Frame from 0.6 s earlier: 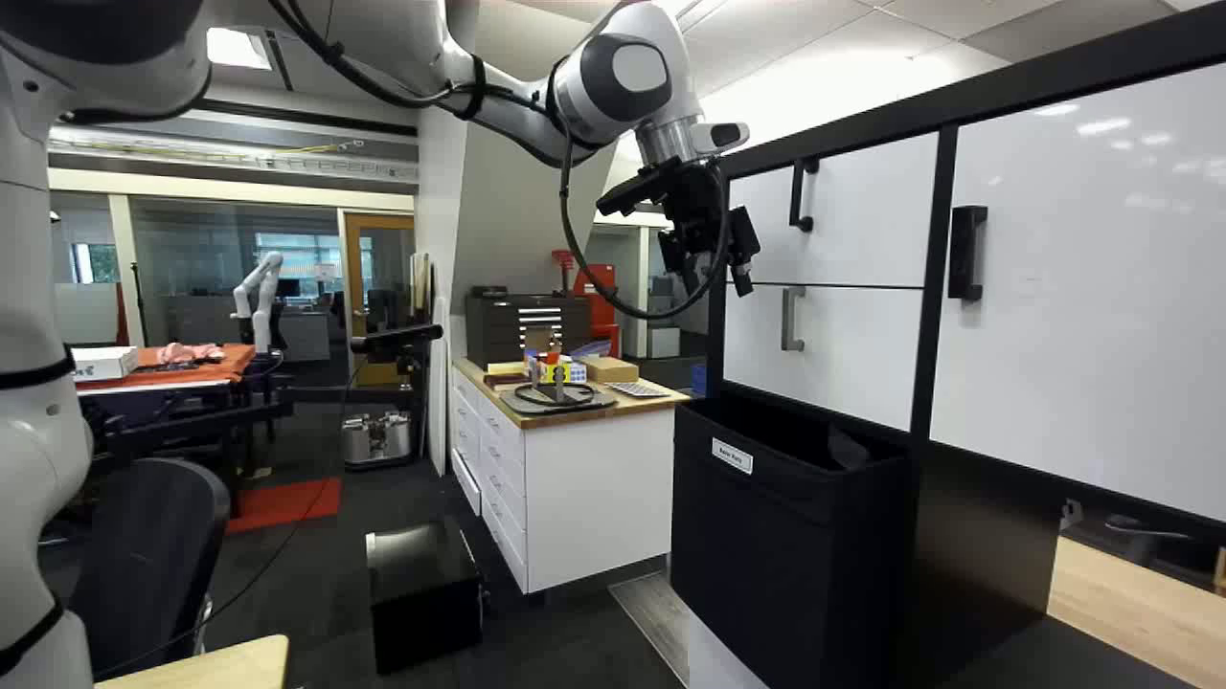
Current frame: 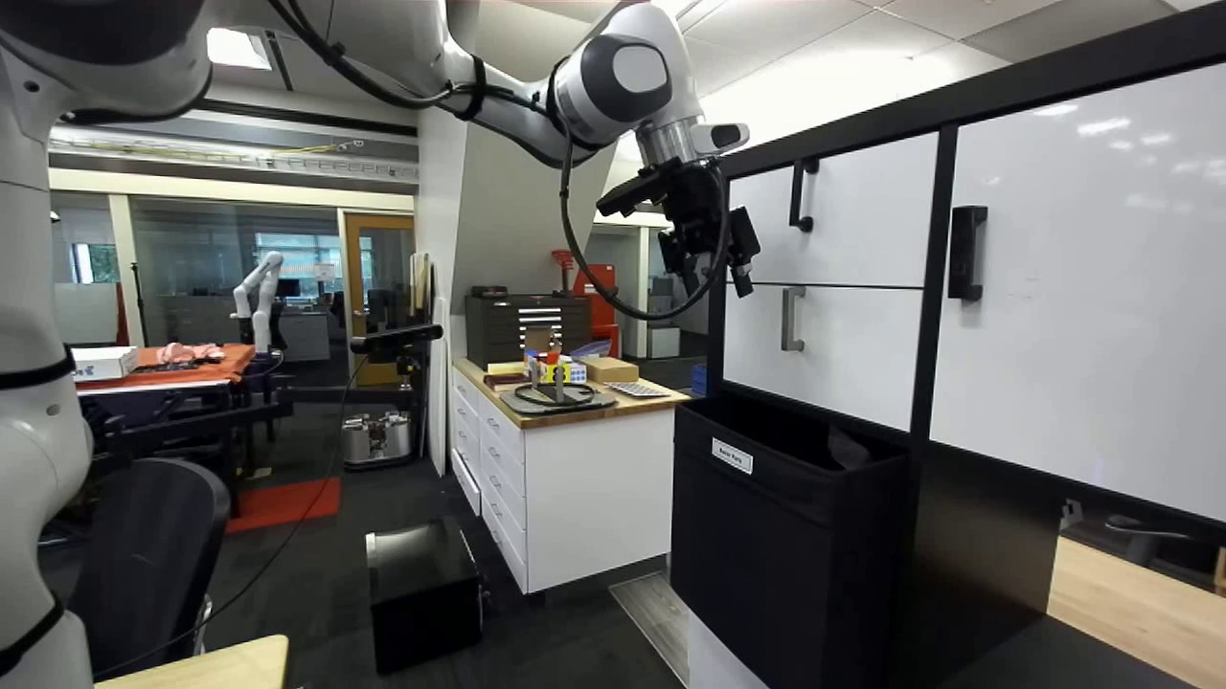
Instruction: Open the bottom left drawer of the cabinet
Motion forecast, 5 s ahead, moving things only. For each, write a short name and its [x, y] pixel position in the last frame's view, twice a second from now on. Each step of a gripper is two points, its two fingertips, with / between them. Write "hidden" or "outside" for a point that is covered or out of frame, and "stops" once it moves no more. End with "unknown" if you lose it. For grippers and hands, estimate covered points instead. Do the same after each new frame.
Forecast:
gripper: [746, 295]/[700, 301] [746, 295]/[700, 301] [748, 295]/[703, 300] [772, 299]/[726, 303] [788, 309]/[742, 310] [803, 319]/[755, 318] [807, 325]/[776, 324] [798, 323]/[790, 322] [797, 323]/[789, 322] [791, 323]/[783, 323] [782, 323]/[774, 322]

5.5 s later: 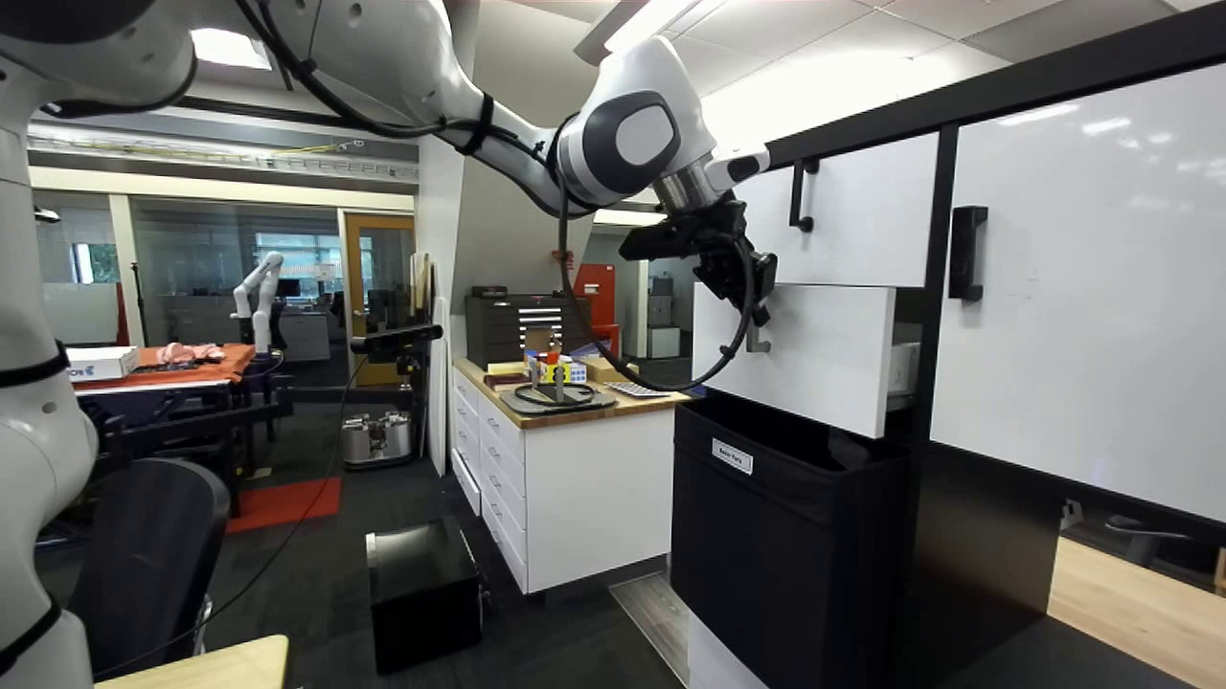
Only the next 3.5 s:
white drawer with silver handle: [805, 354] [794, 356] [782, 358] [773, 360] [766, 362] stops
gripper: [763, 323]/[756, 322] [740, 325]/[733, 324] [718, 327]/[711, 326] [697, 330]/[690, 328] [685, 344]/[676, 341] [676, 431]/[649, 416] [672, 428]/[634, 408] [666, 400]/[622, 384]

